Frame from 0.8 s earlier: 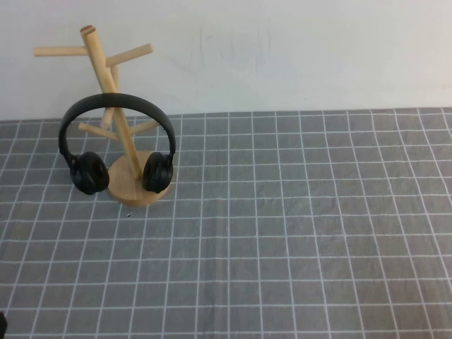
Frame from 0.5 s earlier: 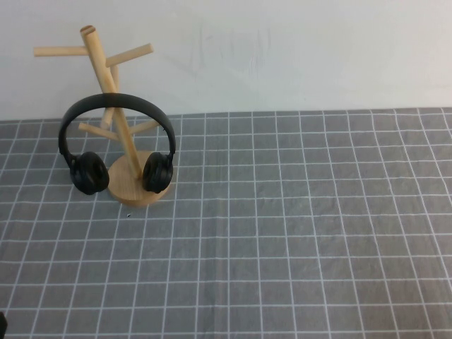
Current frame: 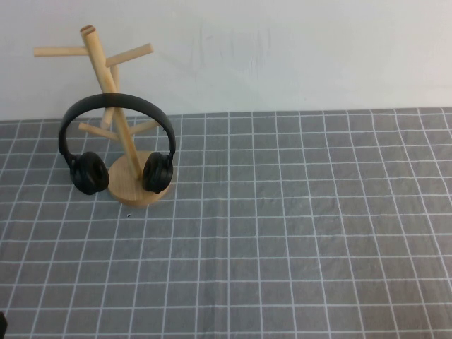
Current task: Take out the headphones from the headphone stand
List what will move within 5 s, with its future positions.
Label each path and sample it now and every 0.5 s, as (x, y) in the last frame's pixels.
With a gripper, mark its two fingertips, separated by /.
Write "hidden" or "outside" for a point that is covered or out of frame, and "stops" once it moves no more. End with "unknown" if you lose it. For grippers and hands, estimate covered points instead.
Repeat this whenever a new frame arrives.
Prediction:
black headphones: (117, 143) (117, 143) (117, 143) (117, 143) (117, 143) (117, 143) (117, 143) (117, 143) (118, 144) (120, 146) (131, 160)
robot's left gripper: outside outside outside outside outside outside (45, 160)/(52, 163) (60, 121)/(91, 142) (67, 104)/(97, 125) (76, 113)/(81, 116) (69, 100)/(74, 103)

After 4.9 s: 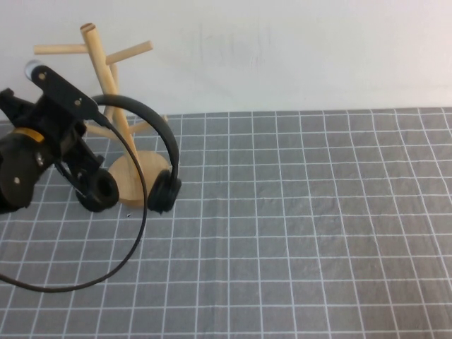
black headphones: (124, 154) (161, 184) (196, 230) (202, 266) (203, 279) (206, 283) (211, 284) stops
robot's left gripper: (74, 111)/(79, 114) (55, 90)/(60, 95) (149, 169)/(153, 173) (164, 219)/(168, 222) (169, 232)/(172, 235) (171, 234)/(176, 240) (162, 198)/(169, 205) (82, 211)/(83, 211) (24, 302)/(25, 302) (30, 258)/(30, 258) outside

